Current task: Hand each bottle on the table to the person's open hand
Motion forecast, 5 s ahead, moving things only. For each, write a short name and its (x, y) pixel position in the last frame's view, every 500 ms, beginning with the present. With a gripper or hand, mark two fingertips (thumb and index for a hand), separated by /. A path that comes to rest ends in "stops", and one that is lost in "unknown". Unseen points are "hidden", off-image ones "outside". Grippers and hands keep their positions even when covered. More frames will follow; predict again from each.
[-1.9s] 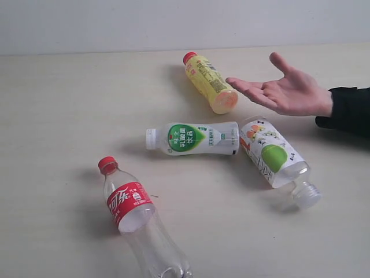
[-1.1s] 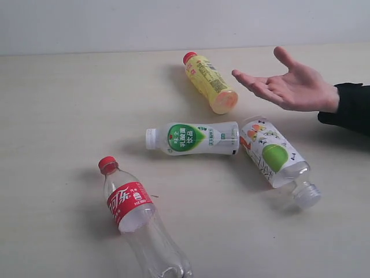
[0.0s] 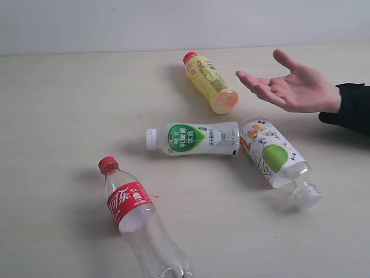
clear bottle with green fruit label: (279, 160) (279, 160) (279, 160) (279, 160) (278, 159) (288, 158) (301, 145) (305, 87) (307, 46) (299, 67) (291, 88)
right gripper: outside outside (328, 133)/(360, 123) (280, 148)/(313, 132) (268, 156)/(298, 140) (269, 169)/(300, 149) (281, 156)/(309, 138) (282, 96)/(313, 77) (282, 51)/(315, 33) (275, 71)/(309, 57) (269, 91)/(302, 81)

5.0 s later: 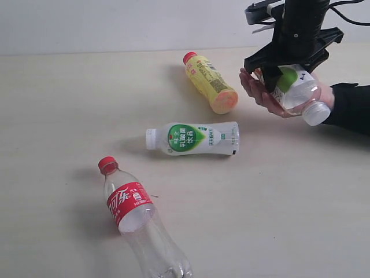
clear bottle with green fruit label: (291, 88) (291, 91) (290, 92) (289, 88) (289, 87) (288, 84) (288, 81) (295, 72) (298, 67) hidden hidden
right gripper: (269, 91)/(302, 81) (268, 94)/(301, 83) (268, 94)/(301, 84) (267, 93)/(304, 80) (263, 92)/(307, 76) (263, 81)/(310, 63) (269, 65)/(318, 45) outside outside outside outside
person's hand: (276, 58)/(242, 70) (276, 60)/(241, 75) (276, 60)/(240, 76) (277, 56)/(242, 71) (278, 54)/(242, 69) (282, 49)/(246, 65) (285, 42)/(250, 61) (290, 36)/(254, 55) (293, 33)/(257, 52) outside outside

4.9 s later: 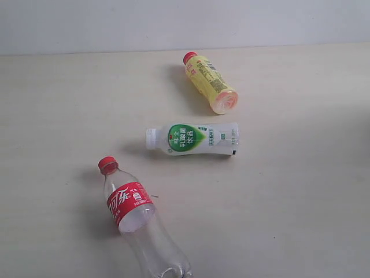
white yogurt drink bottle: (194, 139) (194, 139) (194, 139) (194, 139) (194, 139) (194, 139) (194, 139) (194, 139) (194, 139) (194, 139) (192, 128)
right gripper: outside outside outside outside outside (312, 81)/(334, 79) (256, 110)/(272, 104) (209, 145)/(216, 130) (206, 152)/(210, 133) (204, 161)/(208, 137) (200, 153)/(206, 127)
person's hand: outside outside (279, 46)/(239, 69) (280, 44)/(245, 60) (276, 55)/(239, 71) (273, 64)/(232, 82) (272, 65)/(233, 82) (272, 66)/(234, 81) stops

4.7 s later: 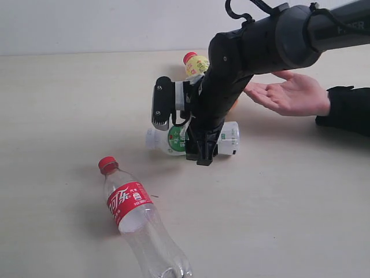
white yogurt drink bottle: (194, 139) (191, 120) (189, 101) (205, 79) (296, 45) (326, 55) (304, 82) (296, 87) (289, 92) (287, 92) (287, 90)
right gripper: (203, 165)/(208, 138) (198, 146)/(206, 120) (192, 126)/(204, 102) (202, 103)/(218, 82) (276, 62)/(298, 51) (294, 63)/(332, 44) (278, 85)/(315, 72) (271, 90)/(309, 78) (263, 94)/(303, 84) (259, 95)/(303, 85) (254, 96)/(305, 85)
person's hand: (271, 68)/(235, 81) (270, 69)/(236, 83) (269, 69)/(236, 84) (268, 69)/(236, 86) (269, 69)/(235, 86) (274, 64)/(238, 83) (277, 63)/(242, 79) (279, 64)/(244, 78) (282, 65)/(246, 78) (282, 64)/(243, 79) (282, 63)/(239, 81)

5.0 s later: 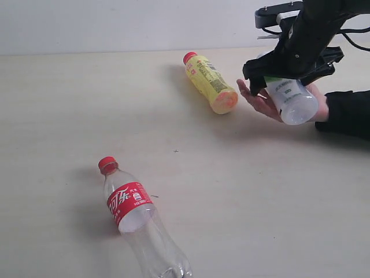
right gripper: (254, 96)/(305, 85) (259, 78)/(310, 66) (317, 101)/(346, 95) outside outside outside outside outside outside outside outside
person's hand: (282, 63)/(239, 81) (281, 57)/(248, 75) outside outside outside outside outside outside (293, 33)/(250, 51) (274, 61)/(234, 80) (274, 62)/(235, 77)

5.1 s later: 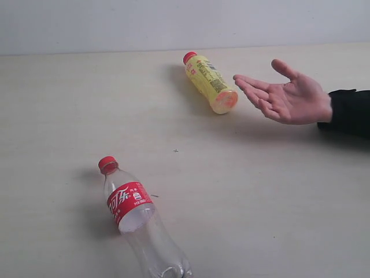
left gripper: outside outside outside outside outside outside outside outside (42, 253)/(39, 188) (106, 224)/(129, 166) (109, 237)/(142, 190)
person's hand: (274, 62)/(235, 76) (274, 65)/(234, 80) (276, 62)/(235, 78) (276, 62)/(235, 77) (274, 64)/(238, 75) (272, 67)/(242, 72) (271, 69)/(242, 72) (270, 70)/(241, 74) stops

